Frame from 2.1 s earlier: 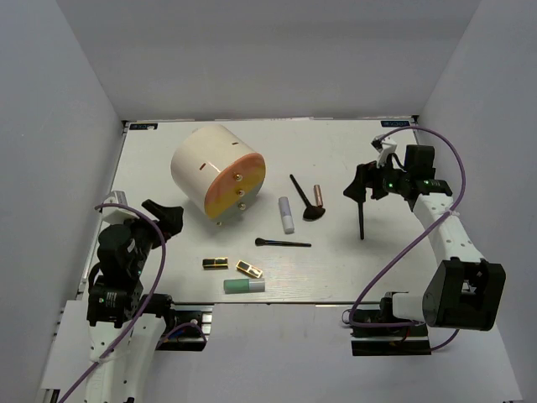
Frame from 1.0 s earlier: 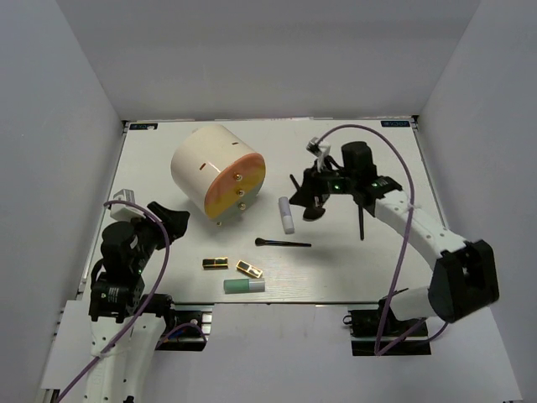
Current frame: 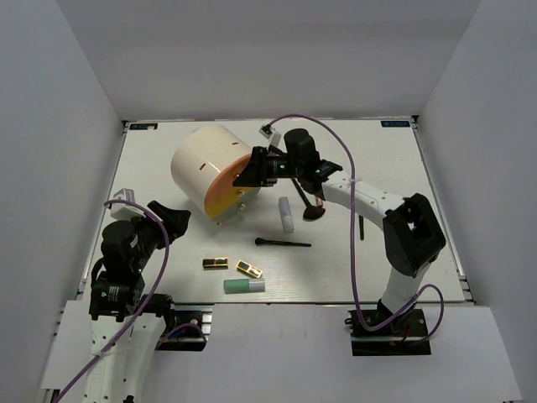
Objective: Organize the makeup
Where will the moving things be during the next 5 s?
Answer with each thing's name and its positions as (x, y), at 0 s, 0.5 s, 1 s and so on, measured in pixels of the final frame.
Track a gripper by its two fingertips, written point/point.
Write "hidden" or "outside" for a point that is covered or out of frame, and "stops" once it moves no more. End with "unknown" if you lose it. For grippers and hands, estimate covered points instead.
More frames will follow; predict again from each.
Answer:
orange drawer: (232, 175) (232, 175) (233, 176) (237, 181) stops
lavender bottle: (286, 215) (286, 215) (286, 215) (286, 215) (286, 215) (286, 215) (286, 215) (287, 215) (289, 213) (304, 180) (282, 159)
robot's left gripper: (170, 221)/(188, 211) (170, 221)/(188, 211) (170, 221)/(188, 211) (170, 220)/(187, 211) (169, 220)/(187, 211) (172, 220)/(189, 212) (173, 220)/(190, 211) (173, 220)/(190, 211) (174, 221)/(191, 212) (183, 224)/(199, 218) (186, 225)/(201, 222)
robot's right gripper: (234, 183)/(240, 183) (231, 180)/(237, 180) (236, 182)/(239, 182) (247, 193)/(251, 192) (250, 199)/(259, 193) (280, 212)/(289, 206) (285, 213)/(298, 207) (282, 216)/(295, 212) (285, 214)/(292, 212) (298, 182)/(305, 179) (277, 162)/(281, 153)

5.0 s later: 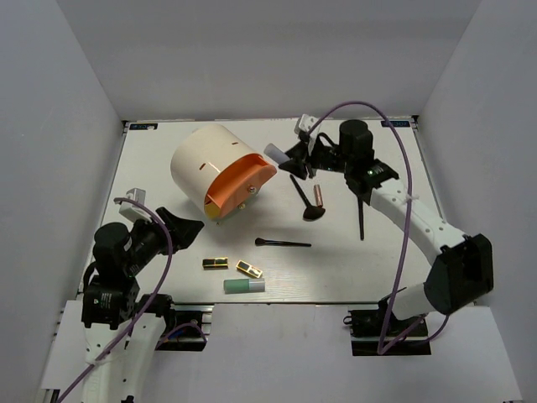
lavender bottle: (283, 160) (264, 149) (247, 155) (240, 156) (242, 171) (239, 174) hidden hidden hidden hidden hidden
robot's left gripper: (186, 225)/(202, 222) (183, 232)/(199, 229) (183, 233)/(199, 231) (183, 233)/(199, 230) (183, 234)/(199, 231) (182, 235)/(198, 232) (182, 235)/(197, 233) (199, 230)/(202, 230) (206, 239)/(208, 239) (210, 224)/(213, 225) (209, 144)/(213, 146)
robot's right gripper: (279, 164)/(283, 156) (261, 154)/(260, 143) (243, 164)/(240, 153) (235, 162)/(231, 152) (243, 177)/(237, 169) (240, 178)/(234, 170) (238, 178)/(230, 167) (237, 148)/(237, 148) (275, 214)/(273, 202) (284, 235)/(281, 218) (287, 238)/(285, 221)

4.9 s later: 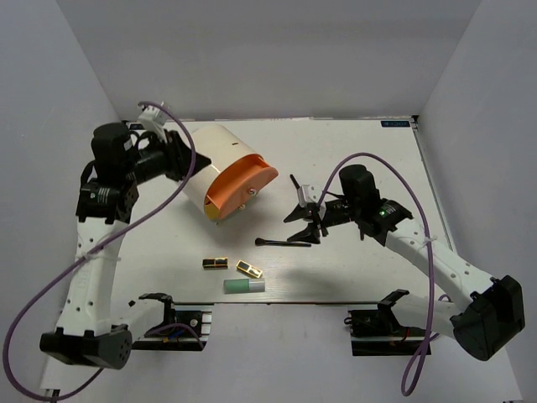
green bottle: (244, 286) (244, 286) (244, 286) (244, 286) (244, 286) (244, 286) (243, 289) (249, 285) (276, 265) (281, 189) hidden
robot's left gripper: (206, 159)/(210, 160) (252, 125)/(260, 132) (274, 206)/(284, 223) (273, 258)/(281, 276) (253, 270)/(261, 289) (249, 274)/(257, 291) (246, 280)/(252, 294) (245, 285)/(249, 294) (281, 257)/(287, 266) (285, 169)/(295, 177) (242, 132)/(253, 139)
robot's right gripper: (286, 238)/(283, 222) (293, 229)/(295, 210) (314, 204)/(315, 202) (323, 197)/(325, 195) (325, 196)/(329, 192) (327, 198)/(331, 194) (330, 196)/(334, 192) (332, 197)/(335, 193) (335, 197)/(338, 193) (334, 200)/(338, 197) (334, 202)/(337, 199)

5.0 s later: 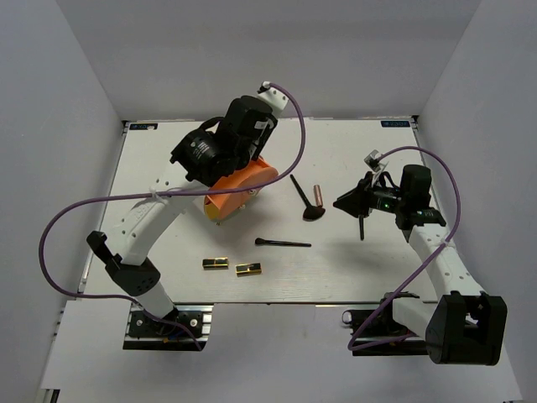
orange drawer: (240, 184) (240, 184) (240, 184) (242, 185) (242, 186) (242, 186) (237, 181) (234, 177) stops
robot's left gripper: (242, 132)/(253, 138) (239, 147)/(248, 154) (238, 164)/(247, 171) (233, 156)/(252, 170) (245, 136)/(246, 136) (186, 167)/(207, 164) (181, 184)/(205, 177) (182, 186)/(207, 180) (181, 189)/(206, 182) (179, 194)/(204, 186) (182, 194)/(207, 185)
robot's right gripper: (334, 202)/(337, 199) (334, 203)/(337, 199) (334, 203)/(337, 200) (334, 203)/(337, 200) (328, 205)/(328, 205) (279, 183)/(279, 183) (261, 183)/(261, 183) (250, 179)/(250, 179) (246, 172)/(246, 172) (254, 195)/(256, 187) (247, 195)/(254, 187)

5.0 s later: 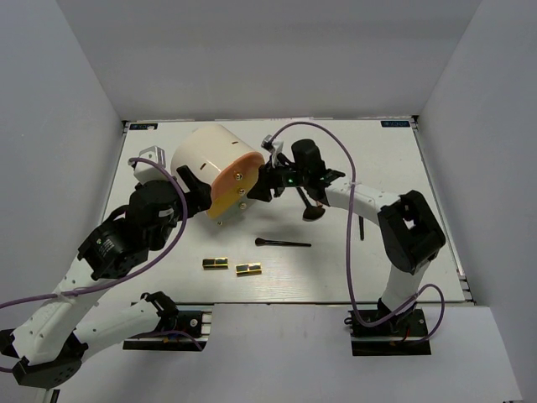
yellow drawer: (234, 191) (234, 191) (234, 191) (234, 191) (240, 192) (244, 194) stops
robot's left gripper: (182, 194)/(207, 185) (182, 194)/(207, 185) (182, 194)/(207, 185) (182, 194)/(208, 185) (186, 196)/(212, 188) (193, 196)/(219, 189) (193, 196)/(221, 188) (184, 201)/(209, 193) stops
robot's right gripper: (247, 195)/(254, 187) (241, 195)/(250, 193) (238, 195)/(245, 195) (237, 191)/(240, 192) (249, 199)/(251, 200) (252, 201)/(259, 201) (263, 206)/(268, 203) (289, 241)/(291, 232) (290, 245)/(292, 233) (289, 246)/(289, 236) (298, 249)/(298, 248)

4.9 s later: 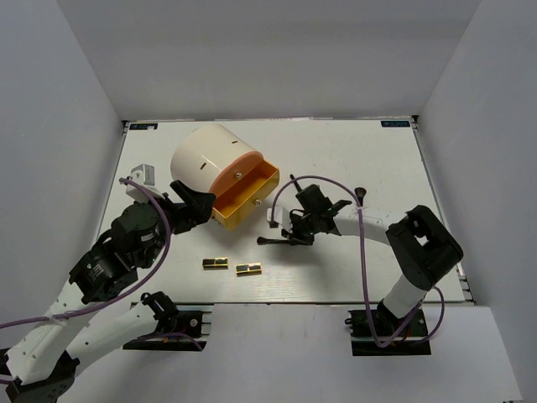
slim black makeup brush: (284, 242) (294, 241) (266, 189) (256, 184) (247, 182) (245, 183) hidden hidden hidden hidden hidden
robot's left gripper: (188, 203)/(213, 195) (188, 204)/(213, 195) (188, 203)/(213, 195) (186, 203)/(210, 195) (187, 204)/(212, 197) (198, 201)/(224, 195) (259, 176)/(267, 176) (313, 176)/(323, 175) (298, 198)/(314, 196) (297, 197)/(311, 195) (296, 200)/(307, 200)
robot's right gripper: (291, 243)/(291, 242) (302, 243)/(302, 241) (274, 188)/(274, 187) (258, 174)/(258, 173) (252, 176)/(251, 175) (252, 182)/(248, 173) (290, 141)/(290, 141) (355, 167)/(360, 165) (364, 176)/(369, 175) (366, 180)/(371, 179) (365, 183)/(369, 183)

